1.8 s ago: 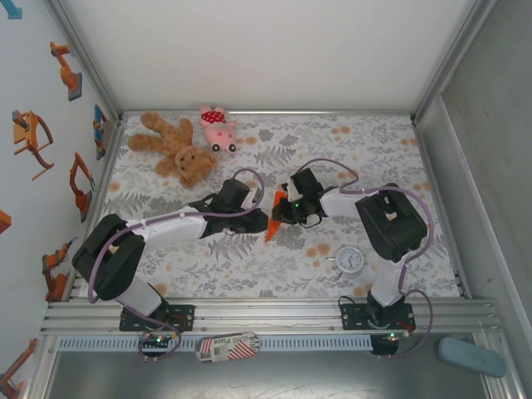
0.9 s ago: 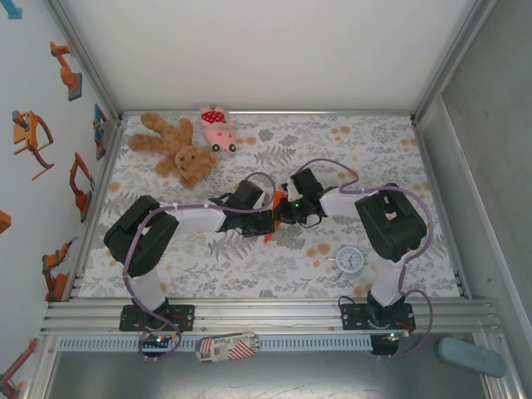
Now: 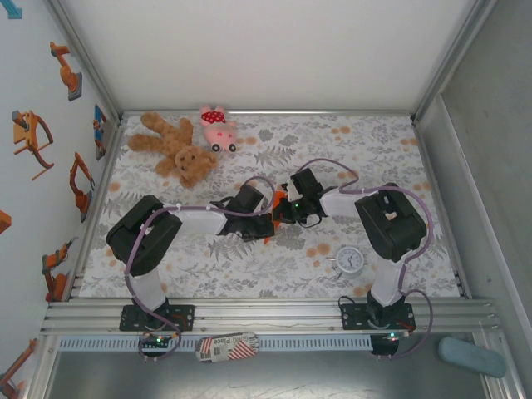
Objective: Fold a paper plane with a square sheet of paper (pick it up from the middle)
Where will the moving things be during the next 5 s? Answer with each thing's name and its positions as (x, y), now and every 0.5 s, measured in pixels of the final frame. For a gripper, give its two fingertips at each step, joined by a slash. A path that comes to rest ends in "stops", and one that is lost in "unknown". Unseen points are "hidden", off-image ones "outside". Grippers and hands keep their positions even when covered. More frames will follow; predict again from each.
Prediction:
robot's left gripper: (274, 234)/(274, 234) (273, 230)/(274, 230) (272, 232)/(272, 232) (267, 240)/(267, 240) (265, 231)/(265, 231) (267, 232)/(268, 232) (267, 233)/(267, 232) (267, 233)/(267, 233) (277, 221)/(278, 221) stops
robot's right gripper: (273, 219)/(273, 219) (273, 219)/(273, 219) (273, 219)/(273, 219) (272, 218)/(273, 218) (272, 218)/(272, 218) (272, 217)/(272, 217) (278, 206)/(278, 206) (281, 207)/(281, 207) stops

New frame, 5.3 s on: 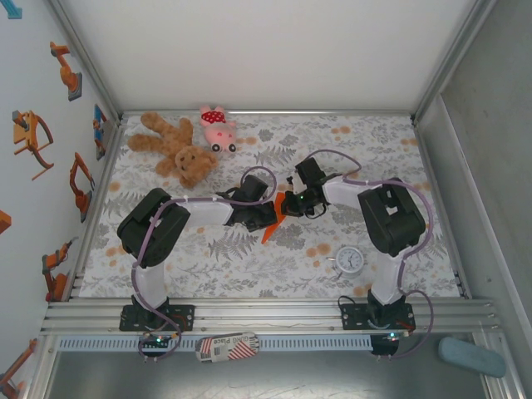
orange paper plane: (278, 212) (278, 213) (277, 214) (277, 214) (277, 214) (277, 214) (259, 206) (237, 196) (239, 201) (246, 211) (247, 211)
robot's left gripper: (275, 222)/(276, 222) (275, 223)/(275, 223) (275, 223)/(275, 223) (255, 201)/(267, 197) (197, 211)/(222, 203) (193, 214)/(218, 206) (194, 217)/(218, 208) (183, 210)/(203, 193) (192, 217)/(210, 202) (218, 217)/(229, 209) (233, 211)/(239, 207)
robot's right gripper: (282, 213)/(282, 213) (287, 205)/(287, 205) (304, 186)/(304, 186) (306, 191)/(316, 195) (276, 206)/(291, 211) (279, 213)/(288, 217) (282, 210)/(282, 211) (251, 188)/(251, 188) (250, 206)/(250, 206) (257, 208)/(257, 209) (258, 209)/(258, 209)

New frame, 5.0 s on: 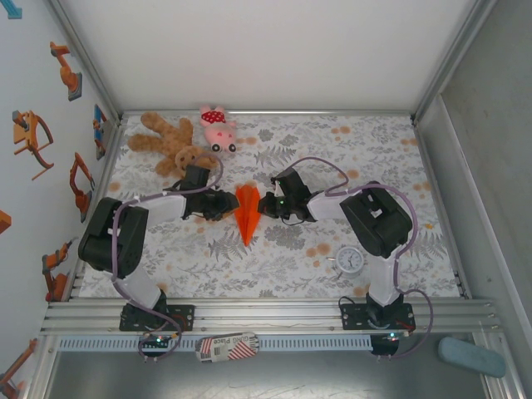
orange paper plane: (247, 211) (247, 208) (247, 208) (246, 209) (246, 210) (246, 211) (247, 211) (248, 211) (271, 195) (290, 176) (289, 175)
robot's left gripper: (233, 211)/(239, 207) (233, 208)/(233, 207) (233, 208)/(233, 207) (234, 208)/(234, 208) (234, 208)/(234, 208) (234, 209)/(235, 208) (234, 209)/(235, 208) (231, 211)/(235, 209) (198, 203)/(214, 193) (187, 208)/(207, 196) (189, 209)/(209, 197)
robot's right gripper: (258, 209)/(258, 209) (262, 207)/(262, 207) (266, 209)/(269, 210) (245, 212)/(259, 213) (237, 219)/(251, 219) (239, 221)/(250, 220) (244, 222)/(251, 222) (246, 223)/(250, 222) (274, 203)/(274, 203) (290, 184)/(290, 184) (289, 186)/(292, 186)

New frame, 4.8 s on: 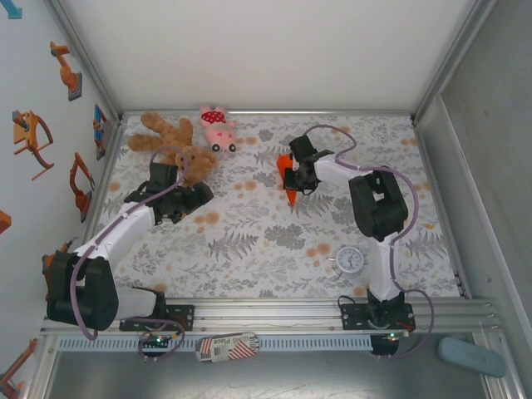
robot's left gripper: (188, 209)/(209, 197) (189, 211)/(210, 199) (190, 213)/(211, 201) (191, 213)/(212, 200) (186, 211)/(208, 199) (156, 193)/(182, 179) (125, 204)/(153, 190) (133, 199)/(162, 192) (142, 195)/(170, 190) (144, 186)/(172, 182) (144, 187)/(172, 184)
robot's right gripper: (289, 187)/(289, 187) (290, 186)/(295, 186) (288, 187)/(296, 186) (288, 185)/(296, 186) (288, 182)/(296, 182) (317, 152)/(342, 156) (372, 180)/(402, 189) (366, 188)/(395, 195) (361, 184)/(390, 188) stops

